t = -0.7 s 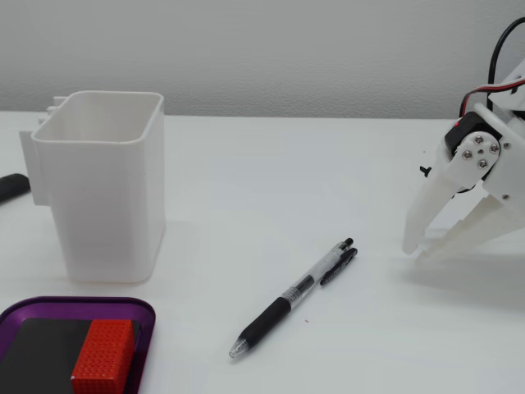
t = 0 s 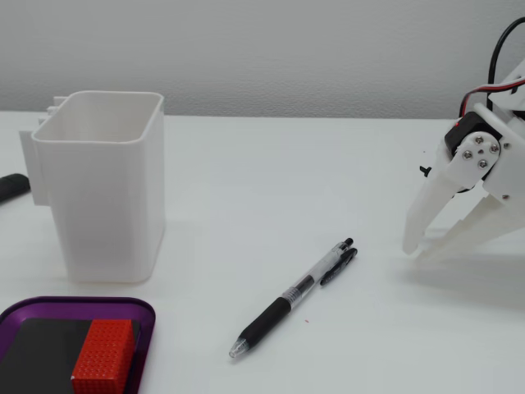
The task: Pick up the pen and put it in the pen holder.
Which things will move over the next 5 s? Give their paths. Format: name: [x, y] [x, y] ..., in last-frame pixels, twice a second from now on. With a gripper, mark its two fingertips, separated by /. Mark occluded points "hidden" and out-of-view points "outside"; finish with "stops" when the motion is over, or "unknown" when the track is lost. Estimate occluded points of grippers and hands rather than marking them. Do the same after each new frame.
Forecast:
black and clear pen: [294, 295] [294, 295] [294, 295] [294, 296] [297, 299] [309, 281] [284, 154] [224, 0] [145, 11] [88, 27] [91, 0]
white plastic pen holder: [102, 186] [102, 186] [102, 186] [102, 186] [102, 186] [102, 186] [102, 186] [102, 186] [108, 179] [121, 166] [121, 166]
white robot gripper: [408, 251]/[418, 261] [368, 248]/[387, 262] [327, 245]/[356, 263] [294, 249]/[328, 269] [290, 280]/[316, 293] [299, 274]/[325, 283] outside outside outside [73, 9]/[81, 16] [86, 0]/[93, 0]

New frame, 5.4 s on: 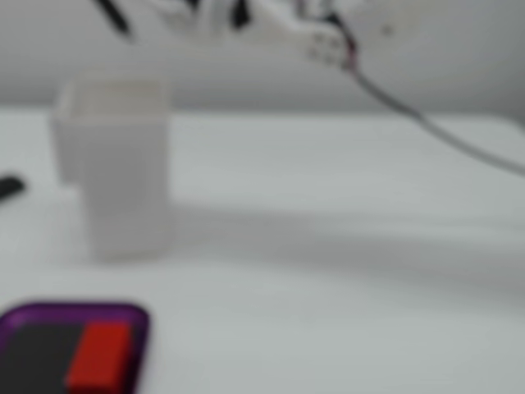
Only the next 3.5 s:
black and clear pen: [85, 0] [109, 0] [113, 128] [130, 140] stops
white robot gripper: [77, 0]/[85, 0] [97, 0]/[105, 0] [103, 0]/[107, 0] [139, 0]/[146, 0] [232, 84]/[248, 97] [324, 168]/[350, 194] [389, 224]/[409, 245] [416, 245]/[426, 256]

